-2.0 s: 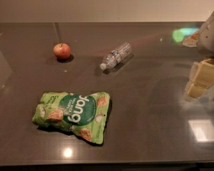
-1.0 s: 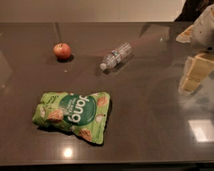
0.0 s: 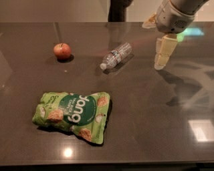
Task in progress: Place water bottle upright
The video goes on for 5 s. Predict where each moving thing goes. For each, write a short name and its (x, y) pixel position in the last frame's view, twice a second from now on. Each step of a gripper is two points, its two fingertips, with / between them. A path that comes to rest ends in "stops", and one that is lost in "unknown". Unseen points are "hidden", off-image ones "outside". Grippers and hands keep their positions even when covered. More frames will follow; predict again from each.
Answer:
clear plastic water bottle: (116, 56) (116, 56) (116, 56) (116, 56) (116, 56) (116, 56) (116, 56) (116, 56) (117, 56) (117, 54) (120, 47)
robot gripper: (142, 26)/(158, 68) (129, 27)/(148, 65) (118, 30)/(139, 64) (110, 32)/(133, 63) (102, 34)/(129, 63) (99, 39)/(129, 64) (98, 43)/(130, 65) (101, 48)/(130, 66) (106, 51)/(125, 65) (111, 50)/(121, 61) (114, 42)/(123, 55)

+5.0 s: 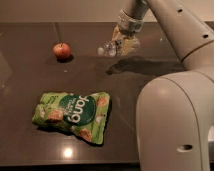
clear plastic water bottle: (120, 47) (121, 39) (122, 32) (121, 32) (120, 36) (119, 41) (119, 47) (119, 48) (120, 49) (121, 50) (120, 52)
robot gripper: (114, 42)/(123, 55) (117, 34)/(123, 47) (117, 28)/(121, 41) (117, 27)/(117, 41) (117, 30)/(114, 44) (118, 36)/(114, 49) (118, 42)/(113, 53) (119, 44)/(114, 54) (120, 44)/(115, 55) (121, 45)/(116, 55) (121, 42)/(117, 60)

